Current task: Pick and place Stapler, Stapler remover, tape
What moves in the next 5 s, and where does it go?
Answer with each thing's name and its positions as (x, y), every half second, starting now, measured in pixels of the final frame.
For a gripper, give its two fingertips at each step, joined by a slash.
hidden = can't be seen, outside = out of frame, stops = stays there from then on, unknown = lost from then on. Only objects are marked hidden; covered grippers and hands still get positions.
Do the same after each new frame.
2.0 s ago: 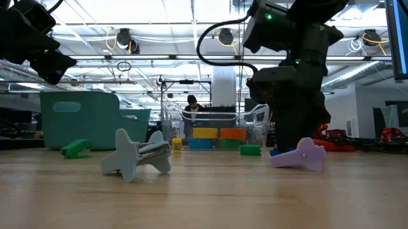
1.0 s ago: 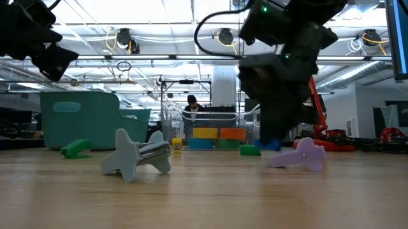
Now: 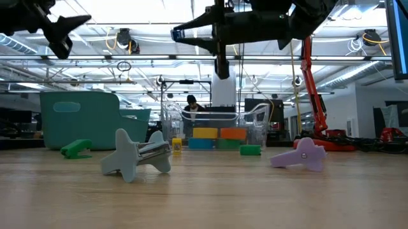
small blue stapler: (178, 34) (171, 15) (164, 9) (158, 7) (157, 7) (157, 8) (157, 9) (157, 8) (157, 8) (159, 8) (158, 16)
robot's left gripper: (90, 16)/outside (110, 18)/outside (128, 15)/outside (147, 18)/outside (151, 21)/outside (152, 18)/outside (160, 22)/outside (162, 13)/outside (161, 7)/outside (161, 7)/outside (158, 13)/(157, 4)
robot's right gripper: (174, 32)/(175, 39) (167, 6)/(167, 13) (156, 8)/(157, 15) (153, 2)/(153, 10) (152, 1)/(153, 9) (153, 3)/(154, 11) (153, 5)/(154, 12) (153, 5)/(154, 12) (153, 4)/(154, 12) (153, 4)/(155, 22) (156, 13)/(158, 31)

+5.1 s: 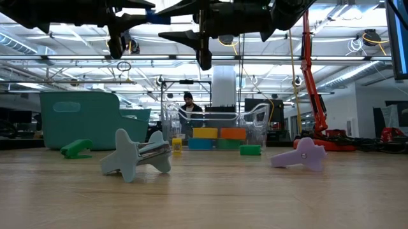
small blue stapler: (157, 17) (152, 23) (146, 21) (150, 12) (157, 11) (156, 10) (160, 7) (158, 8) (141, 47) (122, 87) hidden
robot's left gripper: (156, 14)/(155, 6) (152, 19)/(151, 11) (144, 19)/(143, 12) (147, 8)/(146, 0) (157, 11)/(156, 4) (158, 11)/(157, 3) (167, 5)/outside (163, 8)/(162, 0) (145, 42)/(146, 36) (126, 86)/(129, 83) (116, 113)/(120, 111)
robot's right gripper: (156, 17)/(159, 35) (159, 15)/(160, 32) (166, 22)/(167, 31) (164, 20)/(164, 20) (163, 16)/(163, 16) (163, 8)/(163, 8) (164, 8)/(164, 8) (170, 9)/(170, 9) (189, 30)/(189, 30) (218, 59)/(218, 59) (248, 50)/(248, 50)

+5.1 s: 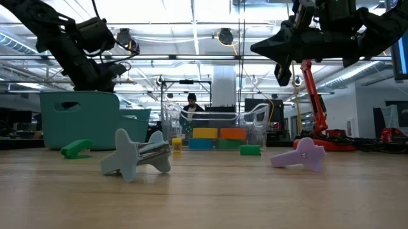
teal plastic basket: (94, 121) (94, 121) (94, 121) (95, 121) (96, 121) (108, 119) (112, 121) stops
small green stapler: (76, 149) (76, 149) (76, 149) (76, 149) (76, 149) (76, 149) (76, 149) (76, 149) (76, 149) (76, 149) (95, 148)
robot's left gripper: (115, 117)/(119, 115) (128, 122)/(132, 120) (129, 130)/(132, 129) (129, 136)/(135, 133) (127, 136)/(138, 132) (134, 112)/(146, 106) (129, 87)/(137, 81) (105, 60)/(110, 52) (77, 111)/(84, 107) (75, 127)/(93, 121) (68, 151)/(89, 149)
robot's right gripper: (249, 49)/(249, 49) (249, 46)/(249, 46) (249, 45)/(249, 45) (249, 45)/(249, 45) (249, 45)/(249, 45) (249, 44)/(249, 44) (249, 40)/(249, 40) stops

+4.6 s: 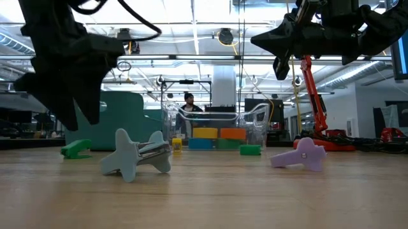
small green stapler: (76, 149) (99, 148) (99, 148) (99, 148) (99, 148) (99, 148) (102, 149) (106, 149) (131, 89) (130, 71) hidden
robot's left gripper: (76, 130)/(96, 123) (68, 152)/(89, 150) (71, 131)/(97, 122) (87, 131)/(119, 121) (88, 137)/(120, 128) (85, 157)/(117, 150) (98, 154)/(115, 150) (101, 154)/(112, 151) (120, 102)/(130, 97) (136, 65)/(141, 61) (110, 106)/(116, 105)

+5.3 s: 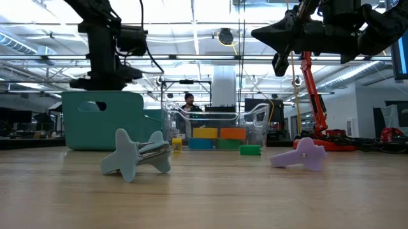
robot's left gripper: (106, 114)/(111, 114) (95, 127)/(98, 127) (81, 126)/(83, 126) (84, 126)/(86, 126) (84, 125)/(87, 124) (120, 85)/(128, 81) (176, 46)/(186, 34) (198, 27)/(207, 12) (186, 91)/(201, 84) (172, 119)/(189, 117) (171, 126)/(187, 124)

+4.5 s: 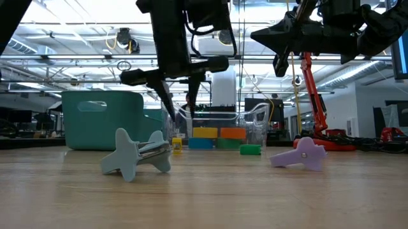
small yellow stapler: (177, 146) (177, 146) (177, 146) (177, 146) (177, 146) (177, 146) (178, 146) (178, 146) (179, 143) (176, 120) (153, 73)
robot's left gripper: (172, 119)/(189, 117) (171, 126)/(187, 124) (168, 137)/(183, 137) (169, 140)/(184, 139) (169, 139)/(184, 139) (169, 141)/(184, 141) (169, 147)/(184, 147) (169, 147)/(184, 146) (173, 146)/(180, 146) (176, 122)/(183, 121) (157, 67)/(163, 65)

